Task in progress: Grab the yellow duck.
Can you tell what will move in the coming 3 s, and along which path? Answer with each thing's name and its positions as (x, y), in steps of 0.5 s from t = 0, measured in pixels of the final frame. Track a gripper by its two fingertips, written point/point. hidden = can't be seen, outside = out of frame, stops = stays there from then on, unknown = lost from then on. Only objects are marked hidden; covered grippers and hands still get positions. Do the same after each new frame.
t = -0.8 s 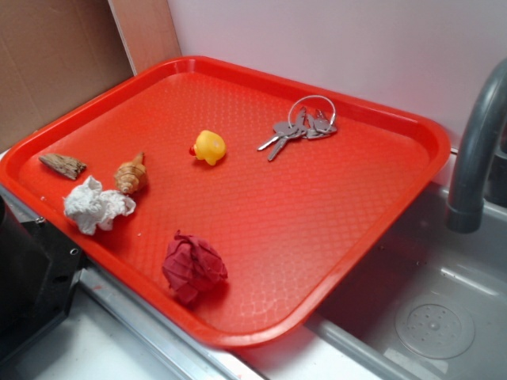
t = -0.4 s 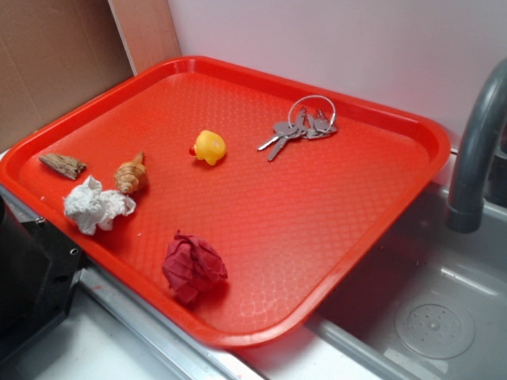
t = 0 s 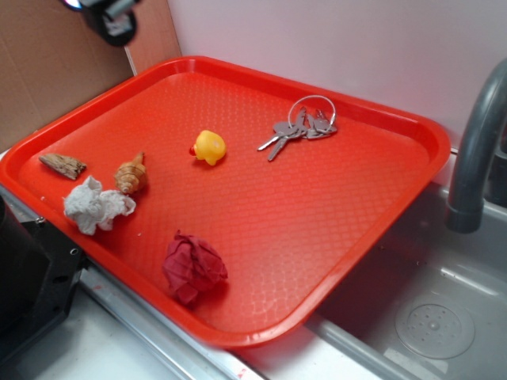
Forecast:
yellow rubber duck: (208, 147) (208, 147) (208, 147) hidden hidden hidden (158, 77)
robot's right gripper: (83, 8)/(118, 32) (133, 32)/(163, 56) (144, 50)/(176, 75) (195, 110)/(217, 142) (200, 123)/(218, 159) (204, 132)/(218, 160) (175, 99)/(192, 122)

